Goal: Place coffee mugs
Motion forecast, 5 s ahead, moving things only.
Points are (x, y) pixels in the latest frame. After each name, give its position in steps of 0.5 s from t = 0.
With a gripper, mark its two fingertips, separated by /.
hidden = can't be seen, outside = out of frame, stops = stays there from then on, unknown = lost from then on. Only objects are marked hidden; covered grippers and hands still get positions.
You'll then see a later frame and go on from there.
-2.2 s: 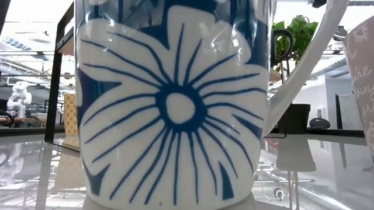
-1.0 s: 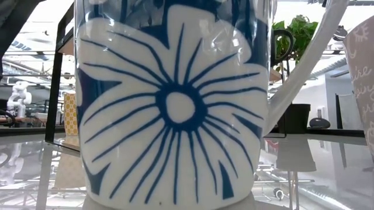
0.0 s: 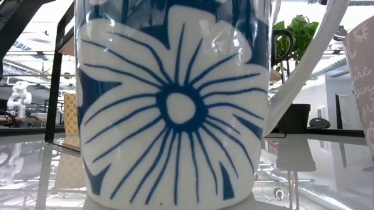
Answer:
pink mug with white lettering: (362, 79) (362, 79) (362, 79) (362, 79) (362, 79) (362, 79) (362, 79) (362, 79) (359, 70) (332, 28) (280, 2)
robot's left gripper: (180, 33)/(190, 28) (175, 21)/(185, 15) (168, 7)/(176, 0) outside outside outside outside outside outside outside outside
robot's right gripper: outside/(322, 2) outside outside outside outside outside outside outside outside outside outside

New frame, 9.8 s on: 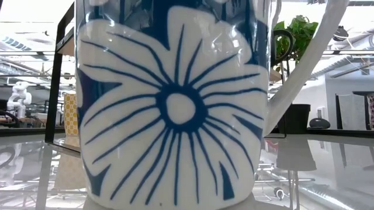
robot's left gripper: outside outside outside outside (125, 40)/(129, 36) (96, 70)/(100, 69) (88, 91)/(93, 91) (95, 77)/(95, 77) (116, 24)/(116, 24) outside outside

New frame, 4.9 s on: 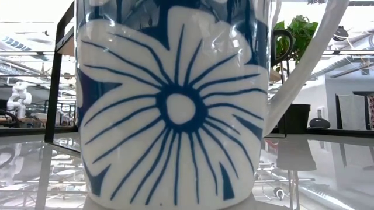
robot's left gripper: outside outside outside outside outside outside outside outside (141, 16)/outside (152, 23)/(159, 6) (155, 28)/(164, 12)

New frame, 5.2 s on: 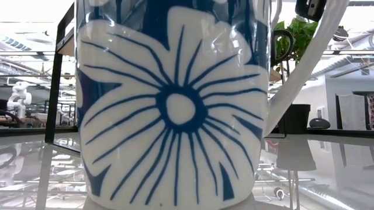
robot's left gripper: (151, 25)/(159, 7) (140, 24)/(148, 5) (135, 27)/(142, 10) (65, 7)/outside outside outside outside outside outside outside outside

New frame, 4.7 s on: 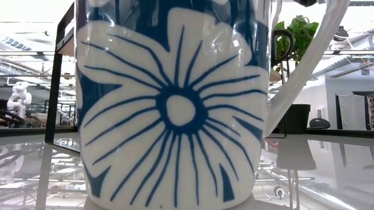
mug with white handle: hidden hidden hidden hidden (75, 5) (77, 6) (83, 8) hidden hidden hidden (82, 10)
robot's left gripper: outside outside outside outside outside outside (129, 6)/(127, 2) (134, 3)/outside (135, 6)/outside (130, 2)/outside (131, 3)/outside

